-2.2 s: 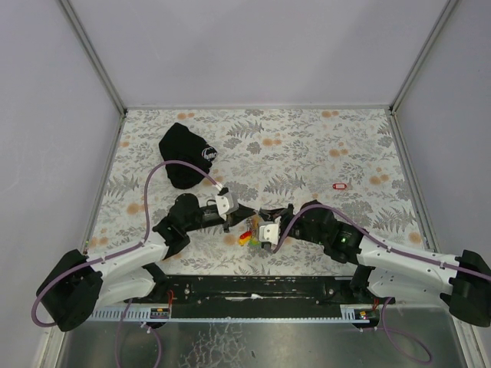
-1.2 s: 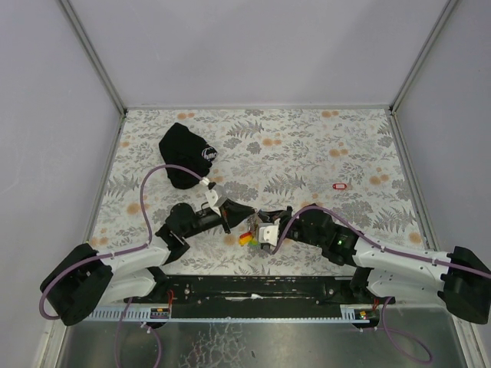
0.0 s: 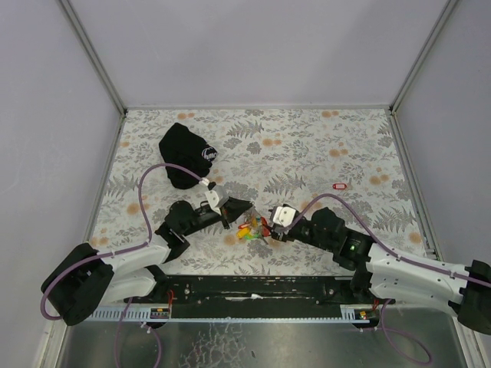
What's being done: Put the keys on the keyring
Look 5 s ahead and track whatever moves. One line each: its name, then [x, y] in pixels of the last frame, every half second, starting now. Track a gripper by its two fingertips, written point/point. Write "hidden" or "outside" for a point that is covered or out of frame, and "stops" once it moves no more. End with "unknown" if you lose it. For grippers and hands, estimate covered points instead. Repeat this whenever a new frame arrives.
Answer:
robot's left gripper: [252, 203]/[252, 203] [253, 204]/[253, 204] [265, 212]/[266, 218] [243, 199]/[248, 204] [238, 202]/[240, 201] [244, 205]/[245, 204] stops
robot's right gripper: [263, 224]/[268, 211] [259, 225]/[262, 218] stops

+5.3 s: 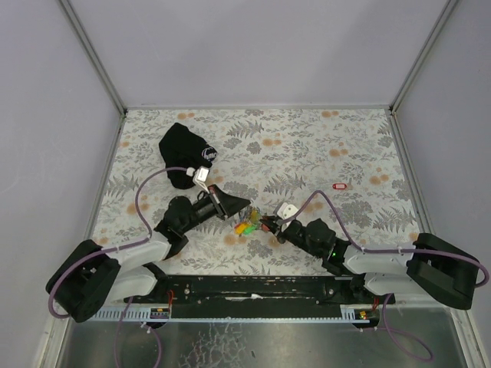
keyring with red handle and tagged keys: [252, 221] [250, 220] [251, 221] [253, 223] [254, 226] [256, 227] [261, 226] stops
robot's left gripper: [249, 199]/[249, 199] [252, 195]/[252, 195] [253, 204]/[253, 204] [254, 206]/[254, 206] [255, 207]/[255, 207] [251, 202]/[253, 207] [250, 204]/[254, 211] [257, 206]/[259, 213] [259, 209]/[260, 213] [261, 211]/[261, 211] [258, 208]/[258, 208]
robot's right gripper: [261, 218]/[261, 218] [255, 225]/[260, 216] [266, 207]/[270, 199] [258, 212]/[259, 205] [254, 213]/[255, 210] [257, 208]/[257, 208] [263, 207]/[263, 207] [265, 210]/[265, 210] [264, 211]/[264, 211] [264, 212]/[264, 212] [269, 215]/[271, 206]

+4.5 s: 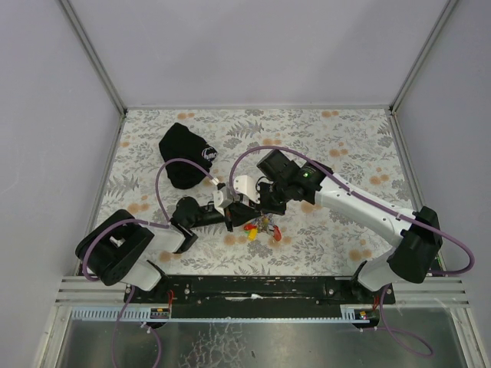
keyring with red handle and tagged keys: [263, 227] [262, 225] [260, 225] [260, 225] [259, 225] [261, 222] [240, 241] [235, 242] [234, 241] [243, 233] [245, 235]
robot's left gripper: [261, 212]/[261, 212] [258, 208]/[258, 208] [257, 208]/[257, 208] [257, 209]/[257, 209] [257, 207]/[257, 209] [255, 201]/[258, 209] [255, 204]/[257, 209] [229, 193]/[235, 195] [212, 217]/[220, 216] [221, 223]/[229, 221] [218, 221]/[226, 219]
robot's right gripper: [264, 212]/[264, 212] [269, 215]/[270, 207] [268, 212]/[270, 205] [260, 210]/[261, 205] [260, 208]/[260, 208] [260, 205]/[260, 205] [260, 206]/[260, 206] [250, 232]/[250, 223] [238, 250]/[239, 241] [262, 229]/[266, 221] [245, 235]/[247, 226]

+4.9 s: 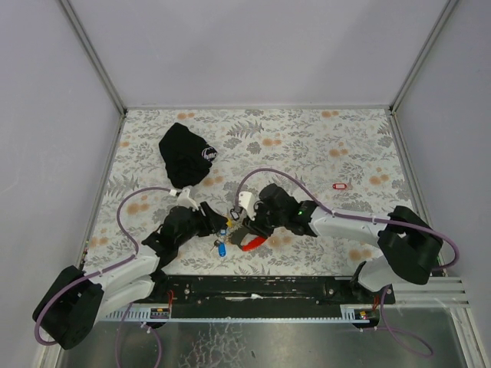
keyring with red handle and tagged keys: [245, 235] [246, 235] [245, 236] [245, 235] [243, 235] [247, 232] [254, 230] [258, 225] [262, 223] stops
robot's left gripper: [218, 220]/[227, 218] [220, 230]/[227, 227] [216, 233]/[223, 230] [216, 234]/[222, 231] [219, 236]/[224, 233] [221, 234]/[226, 231] [227, 238]/[232, 235] [230, 221]/[235, 222] [242, 219]/[245, 224] [246, 209]/[249, 213] [240, 209]/[244, 215]
robot's right gripper: [250, 232]/[252, 224] [236, 238]/[237, 234] [227, 242]/[228, 241] [226, 240]/[227, 239] [226, 236]/[226, 236] [235, 235]/[235, 235] [243, 236]/[243, 236] [250, 226]/[250, 226] [253, 221]/[253, 221] stops

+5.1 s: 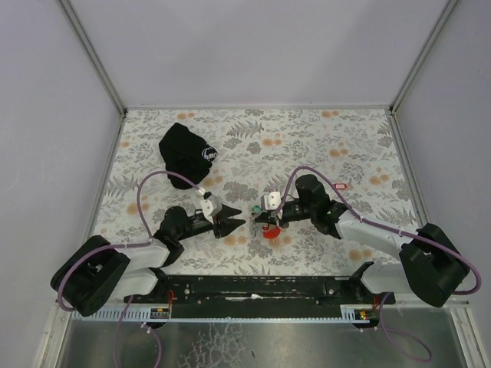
robot's left gripper: [243, 212]/[246, 219] [252, 217]/[253, 222] [253, 218]/[253, 220] [255, 214]/[255, 214] [259, 211]/[259, 211] [259, 212]/[259, 212] [260, 212]/[260, 212] [256, 208]/[258, 214] [240, 202]/[245, 209] [250, 209]/[252, 216] [253, 211]/[254, 213]
robot's right gripper: [255, 220]/[255, 220] [255, 221]/[255, 221] [255, 222]/[255, 222] [258, 220]/[258, 214] [262, 213]/[263, 203] [261, 214]/[261, 207] [260, 212]/[260, 208] [260, 209]/[260, 209] [259, 210]/[259, 210] [257, 211]/[257, 211] [255, 213]/[255, 213]

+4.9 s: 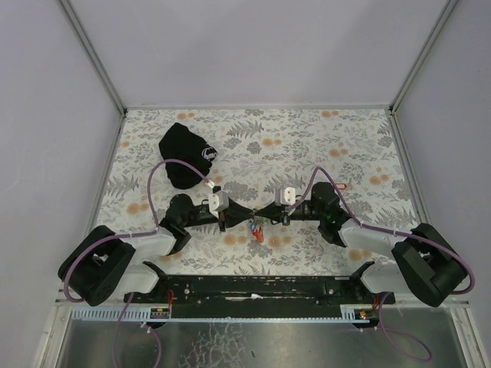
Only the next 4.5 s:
robot's right gripper: [255, 212]/[255, 212] [257, 212]/[258, 206] [260, 208]/[261, 202] [259, 211]/[260, 205] [257, 207]/[257, 206] [257, 207]/[257, 207] [257, 209]/[257, 209] stops

